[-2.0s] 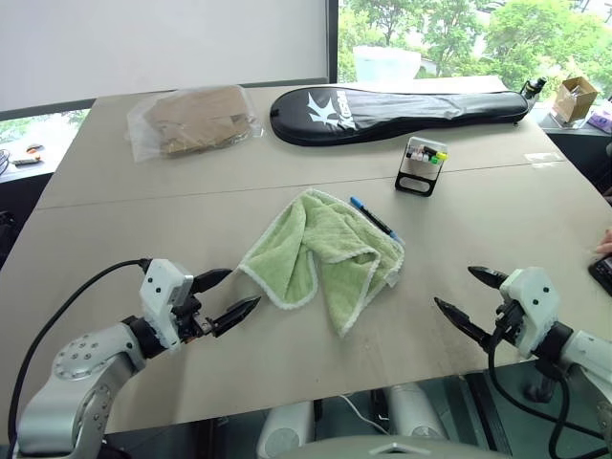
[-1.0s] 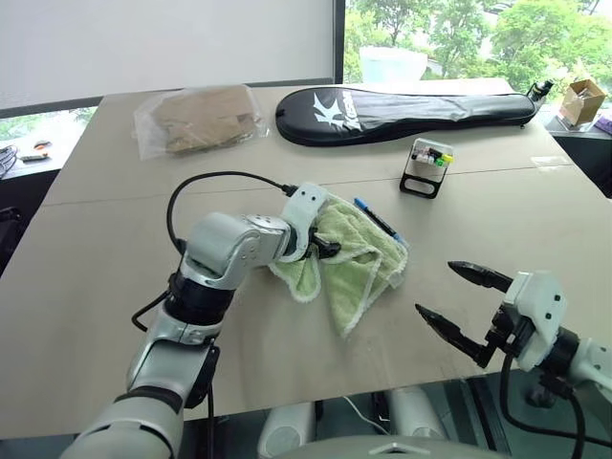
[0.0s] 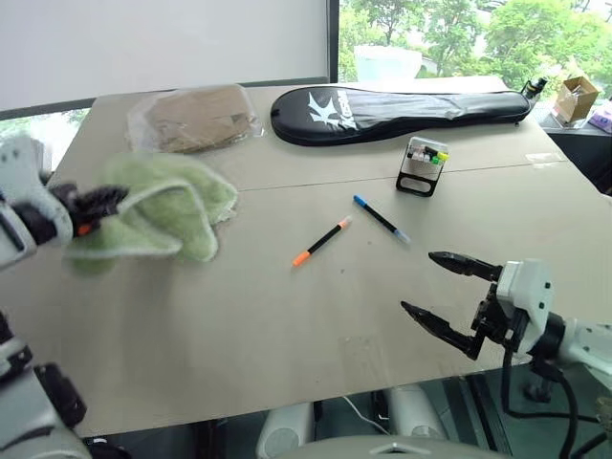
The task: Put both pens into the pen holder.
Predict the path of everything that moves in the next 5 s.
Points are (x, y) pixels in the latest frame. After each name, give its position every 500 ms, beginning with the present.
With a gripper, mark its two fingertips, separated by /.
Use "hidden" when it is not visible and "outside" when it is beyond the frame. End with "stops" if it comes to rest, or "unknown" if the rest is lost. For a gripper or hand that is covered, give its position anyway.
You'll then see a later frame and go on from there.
green towel: (155, 210) (149, 249) (142, 255) stops
black pen with blue cap: (381, 218) (381, 218) (381, 218) (381, 218) (381, 218) (381, 218) (381, 218) (405, 106) (426, 103) (423, 114) (414, 109)
left gripper: (127, 190)/(127, 194) (185, 248)/(186, 251) (254, 234)/(273, 272) (269, 231)/(293, 274) (268, 239)/(293, 281) (272, 249)/(295, 291) (269, 249)/(295, 291) (294, 207)/(323, 248) (303, 189)/(332, 228) (302, 193)/(335, 229) (303, 189)/(335, 223)
right gripper: (427, 253)/(401, 302) (423, 243)/(397, 287) (399, 202)/(377, 230) (383, 199)/(367, 205) (384, 202)/(353, 222) (373, 199)/(351, 216) (369, 202)/(361, 208) (409, 83)/(401, 86) (433, 80)/(423, 82) (429, 88)/(418, 91) (423, 86)/(412, 87)

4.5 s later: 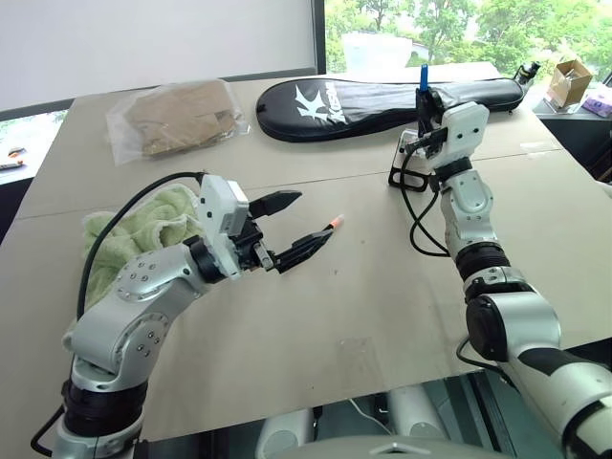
black pen with blue cap: (423, 114) (414, 109) (406, 105) (381, 125) (362, 140) (395, 135) (448, 120) (429, 124) (420, 146) stops
black pen with orange cap: (318, 241) (318, 241) (318, 241) (318, 241) (318, 241) (318, 241) (318, 241) (318, 241) (318, 241) (318, 241) (332, 236)
left gripper: (302, 193)/(335, 229) (303, 189)/(335, 223) (304, 184)/(336, 217) (312, 176)/(344, 206) (303, 164)/(337, 191) (313, 163)/(347, 192) (335, 169)/(367, 201) (336, 169)/(368, 201) (320, 185)/(351, 217) (283, 239)/(306, 269) (310, 247)/(314, 253)
right gripper: (429, 88)/(418, 91) (423, 86)/(412, 87) (416, 84)/(406, 83) (393, 104)/(384, 102) (376, 121)/(369, 122) (409, 119)/(402, 122) (461, 105)/(452, 109) (443, 111)/(431, 112) (447, 115)/(404, 137) (417, 182)/(382, 208) (388, 212)/(360, 223)

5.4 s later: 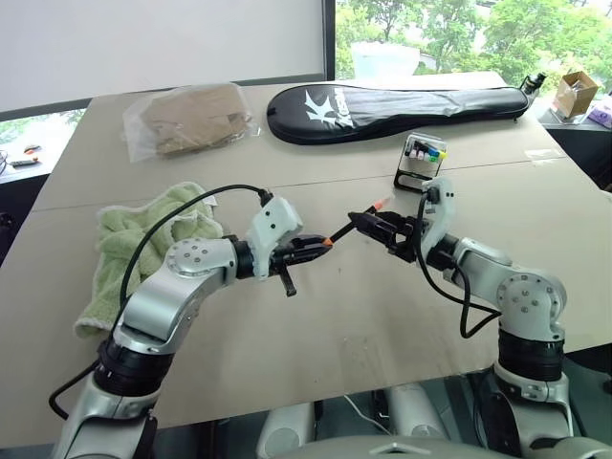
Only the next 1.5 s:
black pen with orange cap: (356, 222) (374, 221) (463, 140) (446, 125)
left gripper: (328, 238)/(332, 246) (330, 225)/(342, 247) (309, 177)/(337, 206) (313, 176)/(340, 206)
right gripper: (361, 212)/(348, 214) (380, 198)/(369, 200) (469, 112)/(459, 115) (452, 99)/(440, 102)

